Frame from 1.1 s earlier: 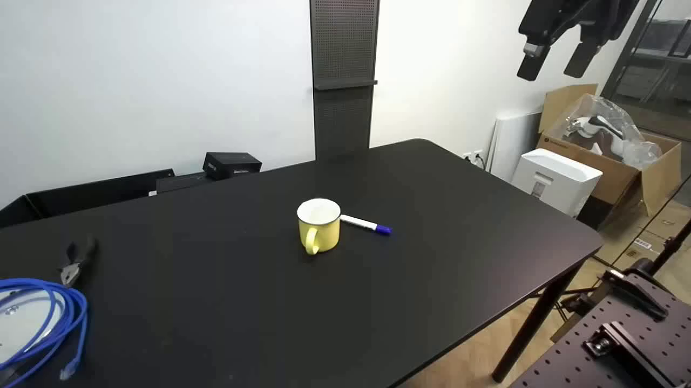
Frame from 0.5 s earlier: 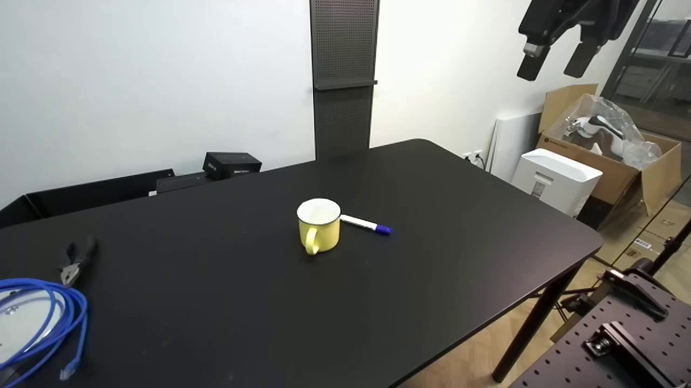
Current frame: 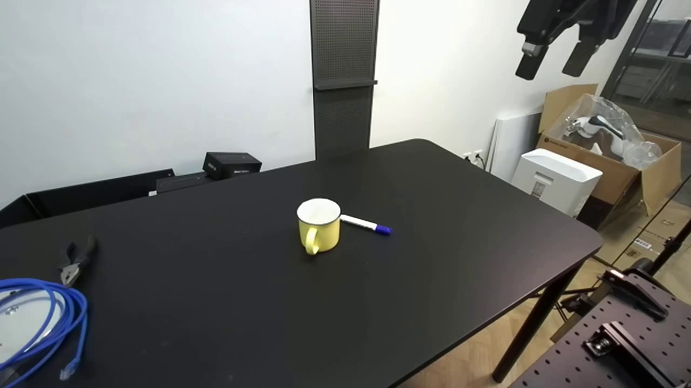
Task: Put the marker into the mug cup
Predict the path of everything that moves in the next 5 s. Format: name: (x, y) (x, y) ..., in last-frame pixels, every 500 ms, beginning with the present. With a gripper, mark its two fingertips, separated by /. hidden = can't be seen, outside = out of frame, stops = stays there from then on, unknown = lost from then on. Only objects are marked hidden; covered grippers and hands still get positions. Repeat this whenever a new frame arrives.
gripper: (569, 72)/(525, 75) (522, 88)/(491, 98) (470, 119)/(456, 139) (455, 118)/(441, 138) (407, 137)/(396, 159) (384, 175)/(375, 197) (381, 189)/(374, 212) (382, 193)/(376, 216) (387, 203)/(379, 226) (381, 213)/(374, 235) (374, 223)/(370, 235)

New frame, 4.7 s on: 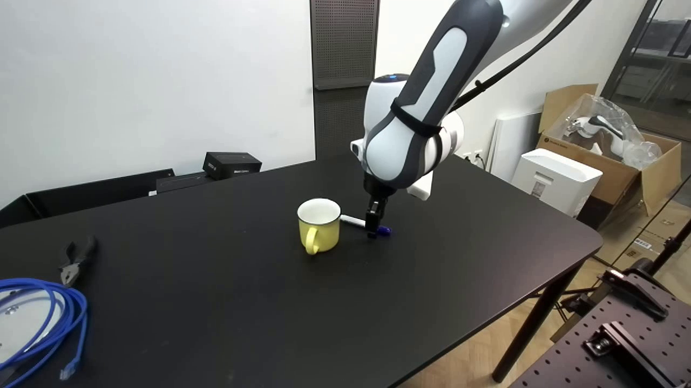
white marker with blue cap: (366, 224) (366, 215) (365, 206) (365, 194) (366, 172) (356, 181) (347, 191) (340, 196) (342, 197) (344, 197) (336, 199)
gripper: (379, 217)/(373, 237) (372, 225)/(369, 232) (370, 223)/(369, 227) (371, 194)/(370, 198) (374, 168)/(373, 173) (365, 174)/(364, 178) (353, 191)/(352, 195) (347, 196)/(346, 200) (349, 198)/(348, 202) (349, 196)/(349, 200) (342, 198)/(341, 202)

